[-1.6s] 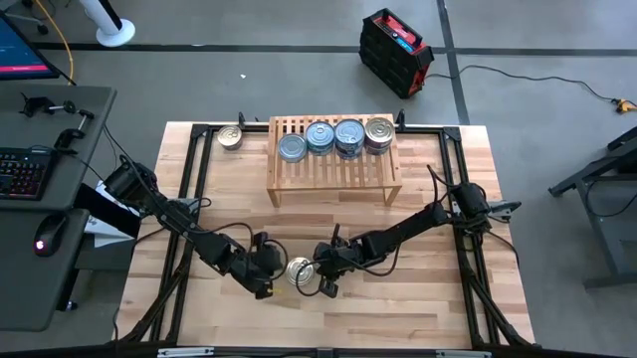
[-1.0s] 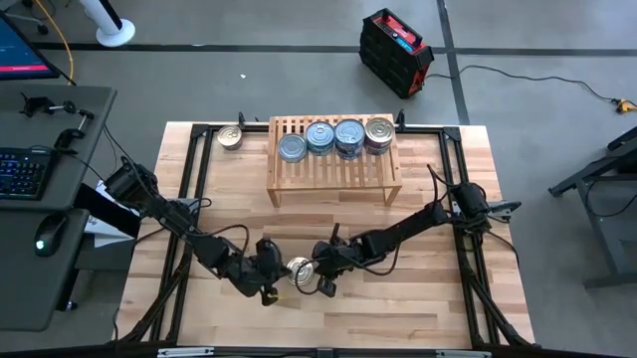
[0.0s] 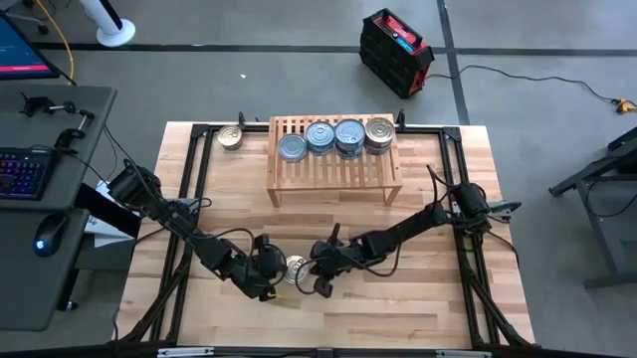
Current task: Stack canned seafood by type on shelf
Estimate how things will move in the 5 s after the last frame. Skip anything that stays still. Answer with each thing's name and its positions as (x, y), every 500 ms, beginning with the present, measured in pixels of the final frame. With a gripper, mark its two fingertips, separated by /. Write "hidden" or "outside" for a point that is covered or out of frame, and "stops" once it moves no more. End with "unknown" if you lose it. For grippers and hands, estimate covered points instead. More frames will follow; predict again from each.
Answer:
silver-lidded can with blue label: (296, 271) (294, 272) (293, 273) (293, 273) (295, 272) (296, 272) (298, 273) (300, 274) (321, 264) (391, 224) (403, 140)
robot's left gripper: (285, 267)/(285, 267) (284, 269)/(284, 269) (274, 269)/(274, 269) (280, 283)/(280, 283) (294, 284)/(294, 284) (273, 278)/(273, 278) (255, 222)/(255, 222) (259, 219)/(259, 219) (259, 219)/(259, 219) (259, 219)/(259, 219) (261, 212)/(261, 212)
robot's right gripper: (309, 271)/(309, 271) (300, 267)/(300, 267) (292, 259)/(292, 259) (294, 244)/(294, 244) (308, 247)/(308, 247) (320, 263)/(320, 263) (298, 282)/(297, 263) (303, 285)/(299, 263) (313, 269)/(312, 257) (384, 245)/(388, 237) (416, 134)/(419, 138)

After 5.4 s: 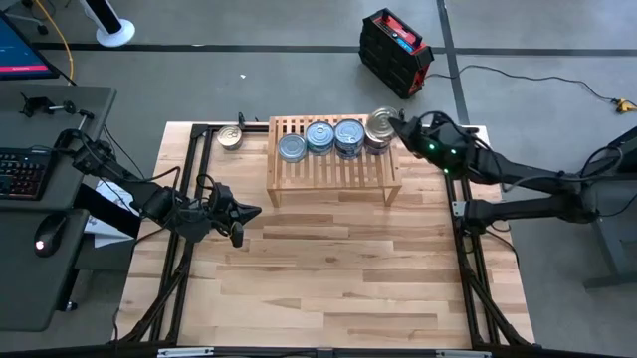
robot's left gripper: (262, 209)/(262, 209) (262, 209)/(262, 209) (261, 209)/(262, 209) (262, 209)/(262, 209) (262, 209)/(262, 209) (262, 209)/(262, 209) (262, 209)/(262, 209) (262, 209)/(262, 209) (262, 209)/(262, 209) (261, 209)/(261, 209) (262, 190)/(262, 190)
robot's right gripper: (390, 121)/(393, 126) (385, 115)/(389, 123) (383, 115)/(389, 124) (380, 118)/(386, 127) (380, 120)/(385, 129) (381, 123)/(387, 133) (381, 120)/(390, 132) (380, 120)/(389, 132) (379, 122)/(390, 134) (374, 124)/(390, 134) (379, 125)/(396, 133)

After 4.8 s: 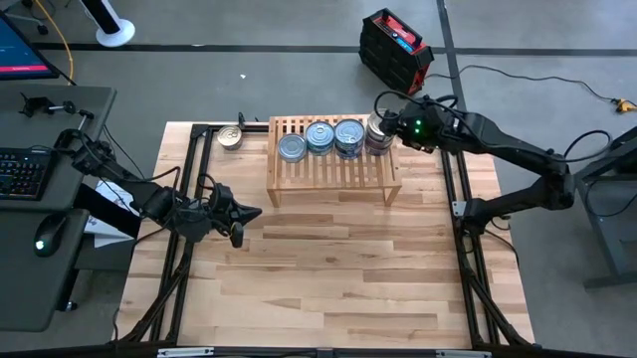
silver-lidded can with blue label: (230, 138) (230, 138) (230, 138) (230, 138) (228, 149) (225, 167) (221, 183) (216, 198) (218, 196) stops
robot's left gripper: (262, 210)/(262, 210) (240, 147)/(240, 147) (226, 145)/(226, 145) (228, 138)/(228, 138) (226, 151)/(226, 151) (222, 171)/(222, 171) (217, 191)/(217, 191) (214, 210)/(214, 210) (220, 202)/(220, 202) (224, 193)/(224, 193) (227, 196)/(227, 196)
robot's right gripper: (380, 126)/(397, 135) (378, 147)/(396, 149) (380, 182)/(397, 179) (379, 183)/(396, 182) (376, 186)/(393, 183) (376, 189)/(393, 185) stops

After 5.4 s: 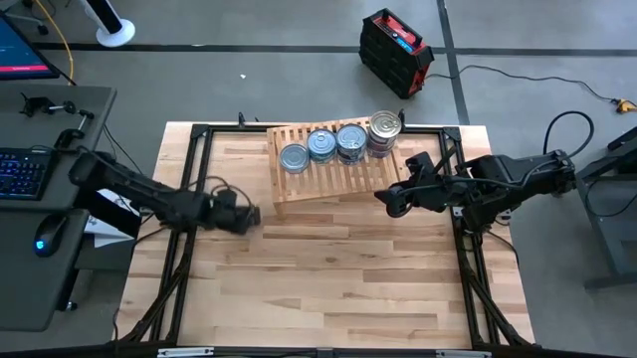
silver-lidded can with blue label: hidden (258, 270) (301, 270) (329, 267) (329, 268) (328, 268) (326, 268) (320, 268) (310, 266) stops
robot's left gripper: (244, 220)/(244, 220) (257, 274)/(257, 274) (303, 277)/(303, 277) (323, 271)/(323, 271) (308, 269)/(308, 269) (319, 269)/(319, 269) (318, 268)/(318, 268) (313, 263)/(313, 263) (298, 264)/(298, 264) (297, 269)/(297, 269) (295, 269)/(295, 269)
robot's right gripper: (375, 194)/(392, 186) (364, 216)/(381, 205) (369, 250)/(387, 236) (394, 251)/(415, 240) (396, 267)/(412, 254) (357, 265)/(357, 264) (345, 262)/(345, 262) (334, 265)/(334, 265) (334, 268)/(334, 268) (329, 268)/(329, 268) (323, 265)/(323, 265)

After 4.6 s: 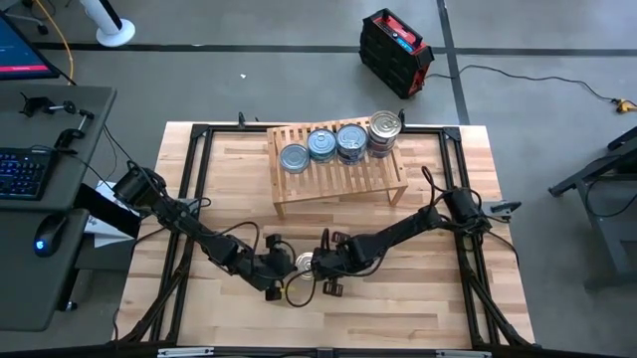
silver-lidded can with blue label: (309, 266) (307, 266) (301, 266) (303, 268) (306, 268) (308, 269) (308, 270) (309, 270) (311, 270) (336, 236) (366, 193)
robot's left gripper: (297, 269)/(297, 269) (294, 268)/(294, 268) (293, 268)/(293, 268) (294, 275)/(294, 275) (301, 280)/(301, 280) (308, 282)/(308, 282) (280, 258)/(280, 258) (276, 218)/(276, 218) stops
robot's right gripper: (328, 268)/(328, 268) (321, 265)/(321, 265) (310, 265)/(310, 265) (304, 264)/(304, 264) (311, 241)/(311, 241) (316, 241)/(316, 241) (306, 266)/(309, 254) (305, 274)/(310, 253) (307, 277)/(313, 258) (311, 279)/(315, 269) (374, 273)/(378, 263)

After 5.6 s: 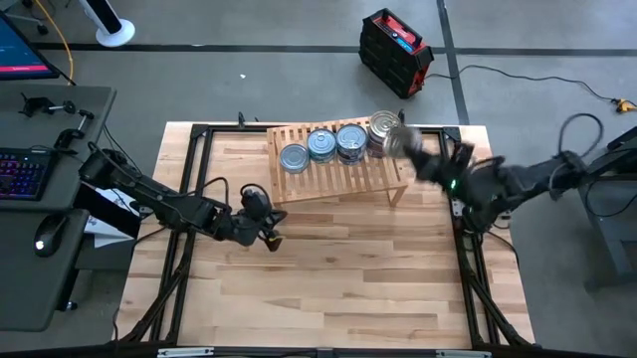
silver-lidded can with blue label: (402, 142) (386, 115) (384, 115) (381, 117) (386, 115) stops
robot's left gripper: (287, 213)/(287, 214) (288, 214)/(288, 214) (288, 216)/(288, 216) (288, 216)/(288, 216) (288, 216)/(288, 216) (288, 216)/(288, 216) (288, 216)/(288, 216) (288, 216)/(288, 216) (288, 225)/(288, 225) (287, 254)/(287, 254) (289, 237)/(289, 237)
robot's right gripper: (404, 151)/(408, 151) (390, 117)/(394, 120) (384, 115)/(390, 120) (380, 119)/(388, 123) (384, 120)/(392, 126) (386, 122)/(393, 128) (379, 131)/(386, 139) (379, 130)/(384, 139) (373, 146)/(377, 153) (397, 224)/(409, 221) (423, 223)/(440, 224)

